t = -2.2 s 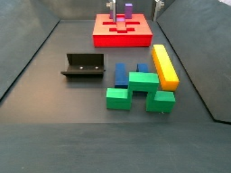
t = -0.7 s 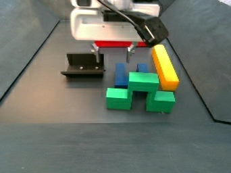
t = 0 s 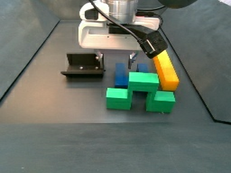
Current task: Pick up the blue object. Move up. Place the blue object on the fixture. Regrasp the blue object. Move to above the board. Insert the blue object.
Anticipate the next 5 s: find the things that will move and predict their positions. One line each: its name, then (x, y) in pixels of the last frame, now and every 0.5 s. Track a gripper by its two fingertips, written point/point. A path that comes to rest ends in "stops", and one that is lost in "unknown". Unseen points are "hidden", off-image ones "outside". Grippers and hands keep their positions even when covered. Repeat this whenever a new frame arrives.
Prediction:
blue U-shaped block: (132, 78) (132, 78) (130, 78) (131, 78) (132, 75) (133, 70) (135, 65) (131, 58) (122, 50) (114, 42) (97, 42)
gripper: (102, 66)/(127, 67) (103, 68)/(128, 69) (108, 69)/(124, 69) (111, 68)/(122, 69) (114, 66)/(125, 67) (115, 65)/(126, 66) (115, 53)/(127, 53) (116, 54)/(128, 55) (107, 42)/(119, 42) (94, 33)/(106, 32) (77, 29)/(90, 31)

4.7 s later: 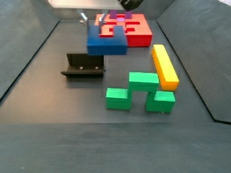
blue U-shaped block: (107, 42) (92, 41) (83, 39) (78, 40) (72, 46) (71, 46) (72, 44) (75, 48) (79, 52) (82, 55) (83, 56)
gripper: (86, 31)/(99, 32) (71, 28)/(84, 30) (63, 24)/(77, 26) (59, 23)/(73, 24) (54, 30)/(67, 32) (53, 29)/(66, 31) (52, 28)/(65, 30) (58, 36)/(70, 37) (62, 40)/(74, 40) (63, 43)/(75, 43) (60, 44)/(82, 45)

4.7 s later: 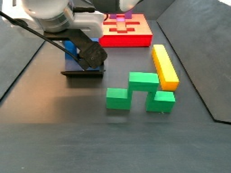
gripper: (64, 44)/(76, 44) (57, 44)/(84, 45) (57, 44)/(84, 44) (54, 39)/(81, 38) (50, 31)/(78, 30) (44, 26)/(74, 27) (42, 23)/(72, 25) (48, 20)/(76, 21) (51, 26)/(77, 26) (49, 38)/(75, 39) (45, 29)/(74, 31)

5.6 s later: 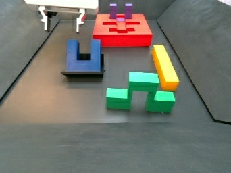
blue U-shaped block: (84, 57) (84, 57) (84, 57) (84, 57) (83, 56) (81, 55) (81, 54) (78, 40) hidden hidden hidden
gripper: (48, 31)/(76, 32) (51, 35)/(79, 37) (59, 44)/(85, 46) (60, 47)/(86, 49) (66, 47)/(78, 48) (65, 46)/(77, 47) (64, 45)/(76, 45) (60, 33)/(73, 34) outside outside outside

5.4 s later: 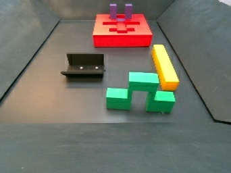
blue U-shaped block: hidden hidden hidden hidden hidden (121, 1) (119, 5) (120, 12) (121, 18) (122, 23) (122, 27)
gripper: outside outside outside outside outside outside outside (105, 5)/(115, 5) (106, 8)/(116, 8) (109, 12)/(118, 12) (108, 19)/(117, 20)

